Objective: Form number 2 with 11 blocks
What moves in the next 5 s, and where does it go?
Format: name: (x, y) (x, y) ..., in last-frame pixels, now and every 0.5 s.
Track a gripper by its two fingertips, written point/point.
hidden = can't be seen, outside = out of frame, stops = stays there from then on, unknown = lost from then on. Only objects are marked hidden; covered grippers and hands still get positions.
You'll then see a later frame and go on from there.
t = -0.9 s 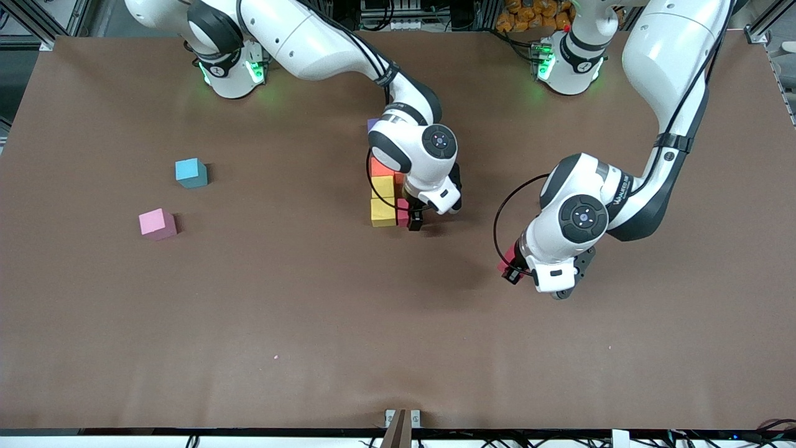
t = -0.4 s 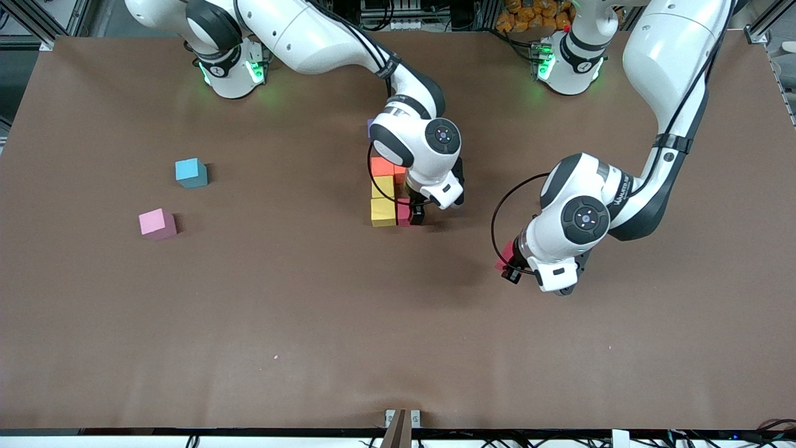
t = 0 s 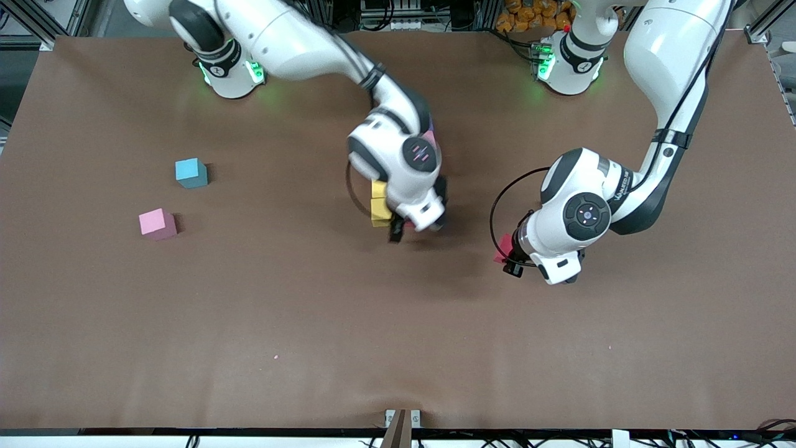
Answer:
red block: (507, 250) (489, 241) (462, 225) (448, 217) (440, 212) (436, 212) stops
robot's left gripper: (506, 262)/(512, 243) (488, 254)/(489, 234) (461, 236)/(460, 217) (448, 226)/(445, 207) (437, 219)/(435, 201) (434, 220)/(432, 202) (433, 220)/(431, 202) (433, 220)/(432, 203) (432, 221)/(431, 203) (432, 222)/(430, 202) (434, 231)/(430, 201)
robot's right gripper: (393, 234)/(396, 203) (298, 293)/(317, 262) (227, 297)/(259, 273) (200, 286)/(235, 266) (187, 268)/(222, 251) (178, 239)/(214, 223) (161, 226)/(199, 212) (114, 214)/(160, 200) (76, 187)/(129, 177) (53, 186)/(106, 181) (51, 188)/(105, 182)

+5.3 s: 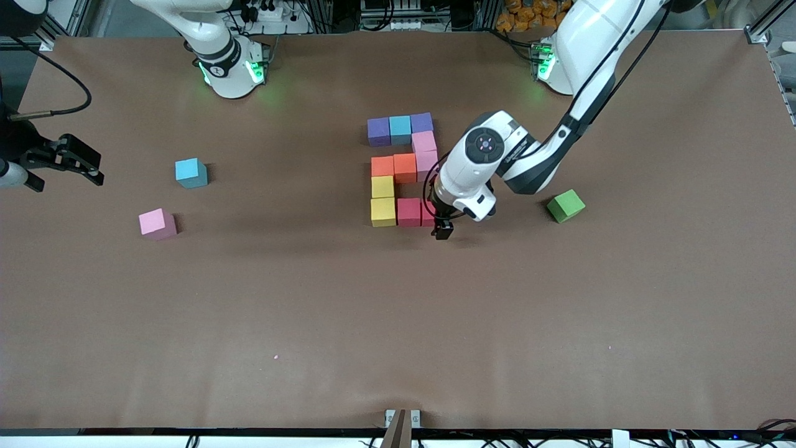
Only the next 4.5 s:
robot's left gripper: (434, 234)/(429, 202) (443, 236)/(439, 202) (481, 255)/(489, 219) (525, 266)/(546, 234) (575, 261)/(607, 238) (648, 242)/(693, 230) (685, 211)/(737, 205) (672, 186)/(723, 181) (667, 156)/(720, 152) (668, 154)/(721, 153)
robot's right gripper: (47, 188)/(101, 182) (39, 187)/(93, 182) (34, 188)/(87, 183) (27, 192)/(80, 188) (26, 191)/(78, 187) (27, 195)/(79, 191) (36, 196)/(87, 192) stops

